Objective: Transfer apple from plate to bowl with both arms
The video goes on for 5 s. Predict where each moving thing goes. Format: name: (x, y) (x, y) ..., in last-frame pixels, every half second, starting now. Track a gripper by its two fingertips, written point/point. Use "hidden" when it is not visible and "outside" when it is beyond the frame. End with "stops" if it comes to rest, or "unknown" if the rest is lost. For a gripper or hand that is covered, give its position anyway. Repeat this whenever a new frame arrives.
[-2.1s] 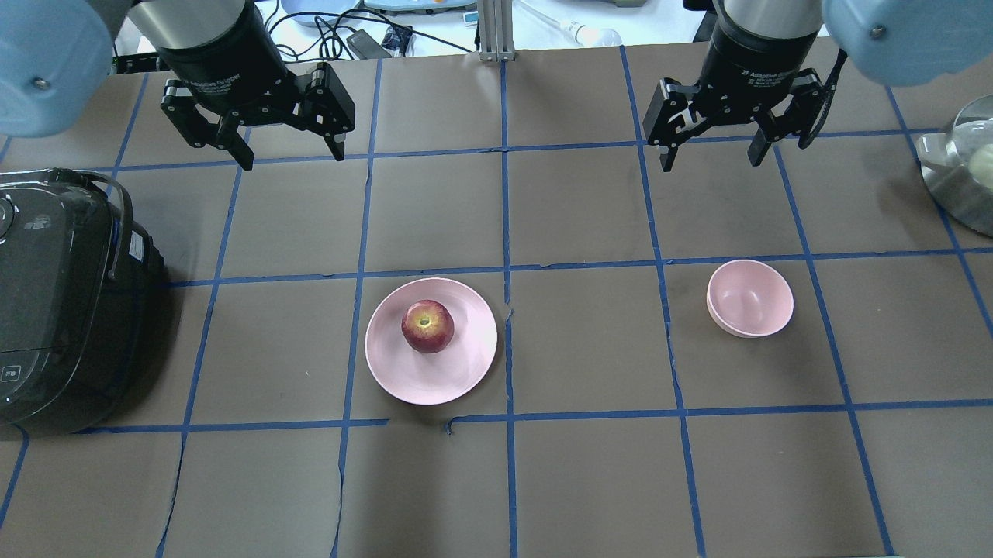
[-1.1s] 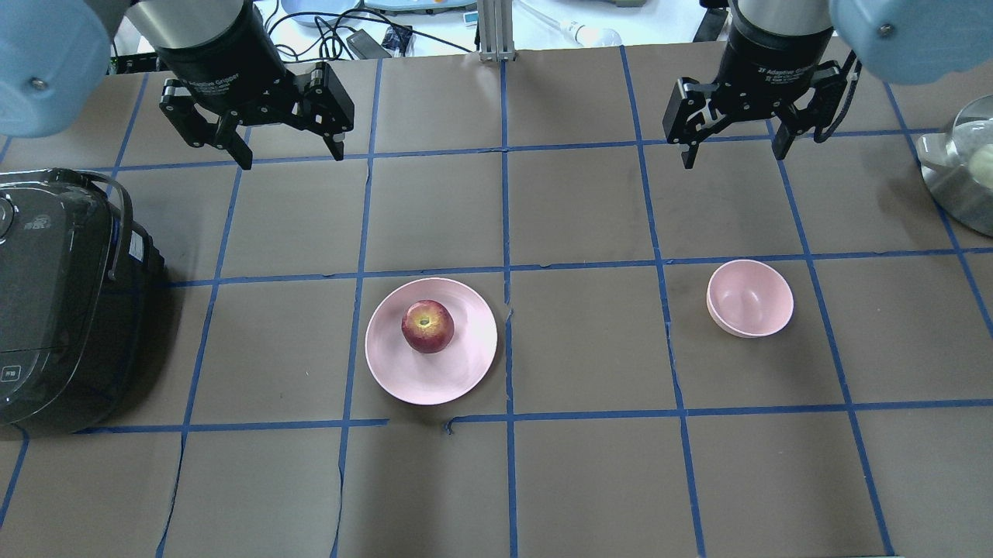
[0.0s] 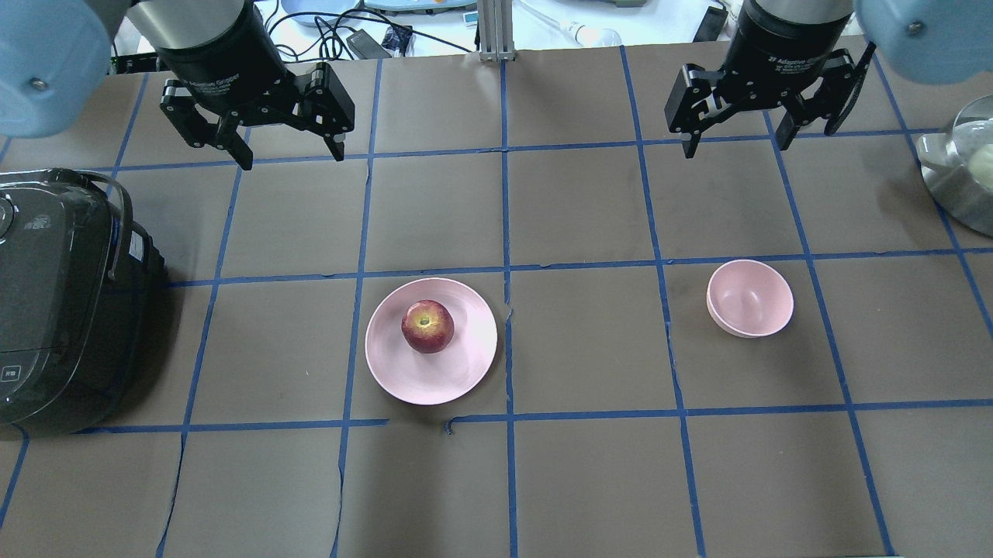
red apple: (427, 325) (427, 325) (427, 325) (427, 325) (427, 325) (427, 325) (427, 325) (428, 326) (431, 309) (434, 277) (439, 254)
small pink bowl: (749, 298) (749, 298) (749, 298) (749, 298) (749, 298) (749, 298) (749, 298) (749, 298) (749, 298) (746, 288) (679, 279)
robot's left gripper: (254, 164)/(338, 154) (254, 164)/(338, 155) (261, 172)/(344, 163) (326, 240)/(399, 234) (374, 285)/(438, 279) (387, 306)/(447, 301) (392, 329)/(449, 325) (403, 339)/(458, 333) (409, 329)/(456, 324) (412, 283)/(461, 277) (416, 258)/(467, 250)
robot's right gripper: (689, 152)/(774, 146) (675, 175)/(759, 171) (663, 198)/(745, 196) (676, 197)/(756, 196) (761, 215)/(829, 213) (774, 265)/(831, 260) (766, 292)/(819, 289) (757, 301)/(809, 299) (761, 309)/(793, 308) (774, 293)/(776, 293) (705, 277)/(708, 277)

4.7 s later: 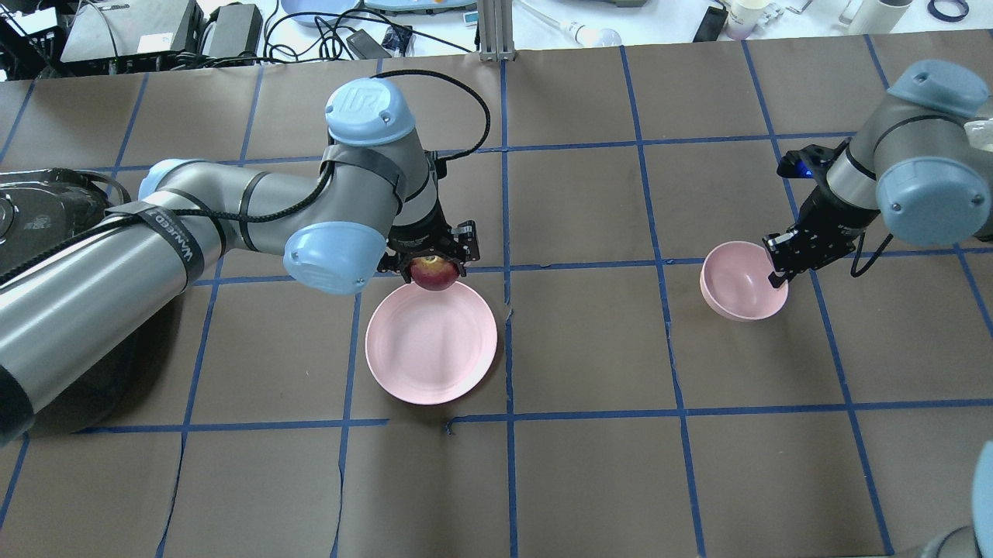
red apple: (434, 265) (441, 247) (458, 245) (475, 246) (502, 254) (541, 272) (579, 290) (601, 300) stops
small pink bowl: (743, 281) (640, 278) (619, 286) (607, 295) (601, 301) (603, 303) (604, 304) (602, 302) stops
robot's left gripper: (414, 269)/(463, 262) (418, 257)/(470, 250) (420, 259)/(471, 252) (431, 263)/(482, 251) (491, 261)/(539, 242) (559, 284)/(604, 262) (577, 302)/(621, 281) (573, 306)/(626, 282) (570, 292)/(626, 269) (523, 269)/(593, 253) (432, 263)/(514, 257)
robot's right gripper: (759, 281)/(761, 281) (669, 282)/(671, 282) (633, 307)/(636, 306) (624, 301)/(655, 300) (676, 209)/(740, 208) (726, 169)/(799, 171) (726, 169)/(798, 171) (725, 170)/(797, 172) (728, 167)/(800, 169) (738, 163)/(813, 164) (714, 166)/(791, 164)

